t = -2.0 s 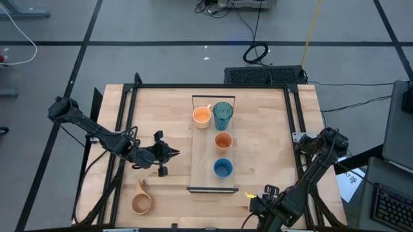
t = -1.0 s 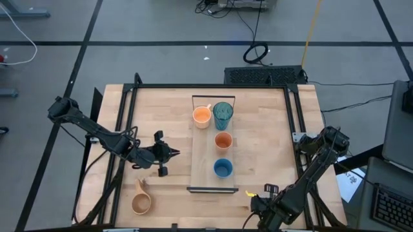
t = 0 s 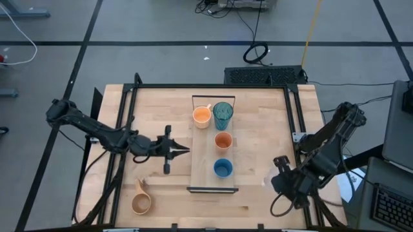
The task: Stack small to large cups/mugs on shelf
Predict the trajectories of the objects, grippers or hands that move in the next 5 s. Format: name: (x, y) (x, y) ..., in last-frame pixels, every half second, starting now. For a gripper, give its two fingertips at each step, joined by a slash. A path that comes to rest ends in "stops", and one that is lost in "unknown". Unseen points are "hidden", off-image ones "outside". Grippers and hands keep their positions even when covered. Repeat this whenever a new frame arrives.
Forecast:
clear plastic cup: (274, 179) (261, 160) (243, 154) (224, 148) (212, 147) (209, 146) (206, 146) (201, 143) (194, 139) (189, 136) (191, 134)
robot's left gripper: (190, 149)/(190, 151) (194, 135)/(194, 141) (194, 135)/(193, 141) (194, 137)/(193, 143) (195, 132)/(192, 141) (197, 131)/(194, 143) (201, 137)/(200, 144) (200, 139)/(200, 140) (194, 136)/(193, 138) (183, 131)/(183, 132) (183, 131)/(183, 131)
robot's right gripper: (280, 189)/(280, 189) (272, 168)/(272, 168) (256, 154)/(256, 154) (238, 150)/(238, 150) (227, 148)/(227, 148) (220, 148)/(220, 148) (218, 148)/(218, 148) (216, 148)/(215, 148) (221, 147)/(216, 139) (234, 157)/(233, 147) (226, 151)/(227, 143)

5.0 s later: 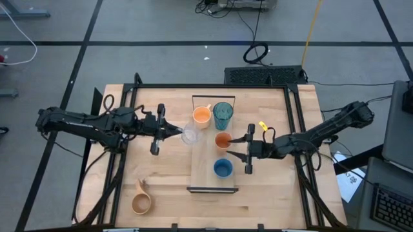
clear plastic cup: (191, 134) (190, 131) (189, 129) (190, 129) (190, 130) (190, 131) (191, 129) (193, 136) (197, 143) (192, 141) (197, 142)
robot's left gripper: (183, 131)/(183, 131) (180, 123)/(179, 124) (180, 128)/(180, 129) (181, 128)/(181, 129) (181, 131)/(182, 132) (181, 132)/(181, 133) (181, 125)/(181, 126) (184, 134)/(184, 134) (192, 138)/(192, 139) (185, 138)/(185, 138) (191, 138)/(191, 139)

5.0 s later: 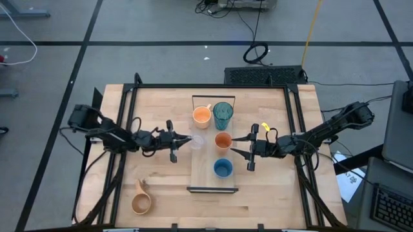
robot's left gripper: (191, 138)/(191, 139) (194, 141)/(194, 142) (195, 143)/(195, 144) (194, 143)/(195, 145) (194, 142)/(194, 144) (194, 143)/(194, 145) (194, 146)/(194, 147) (193, 144)/(193, 147) (193, 145)/(193, 148) (190, 147)/(190, 150) (187, 148)/(187, 151)

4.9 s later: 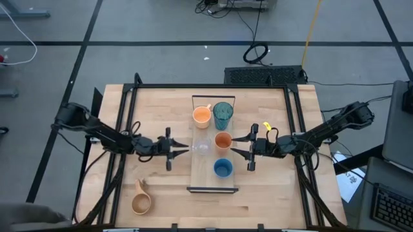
robot's left gripper: (188, 147)/(188, 151) (183, 150)/(183, 154) (175, 156)/(175, 159) (165, 161)/(165, 165) (154, 168)/(153, 171) (146, 175)/(140, 181) (140, 181)/(132, 188) (141, 180)/(133, 186) (141, 180)/(135, 184) (142, 181)/(137, 184) (145, 180)/(139, 184)

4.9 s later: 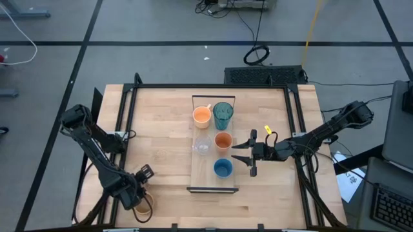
wooden cup with handle: (143, 200) (147, 197) (151, 195) (156, 195) (158, 191) (162, 189) (168, 187) (173, 182) (175, 176) (177, 170) (182, 167)
robot's left gripper: (144, 180)/(138, 184) (142, 181)/(139, 184) (142, 181)/(139, 185) (146, 184)/(143, 189) (148, 183)/(146, 186) (151, 183)/(149, 186) (154, 179)/(153, 183) (159, 177)/(158, 182) (161, 173)/(160, 177) (160, 167)/(160, 171) (168, 163)/(168, 167)

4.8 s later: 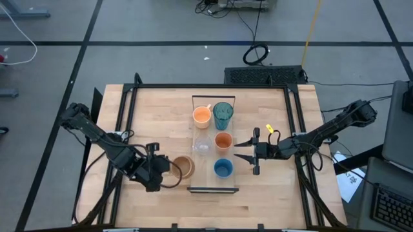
wooden cup with handle: (180, 167) (185, 167) (189, 167) (193, 170) (197, 173) (200, 175) stops
robot's left gripper: (165, 165)/(165, 169) (173, 162)/(173, 166) (177, 161)/(176, 165) (181, 163)/(180, 166) (185, 165)/(183, 169) (187, 166)/(185, 170) (190, 165)/(188, 170) (192, 164)/(190, 169) (189, 160)/(188, 166) (177, 170)/(177, 174) (183, 173)/(183, 173)

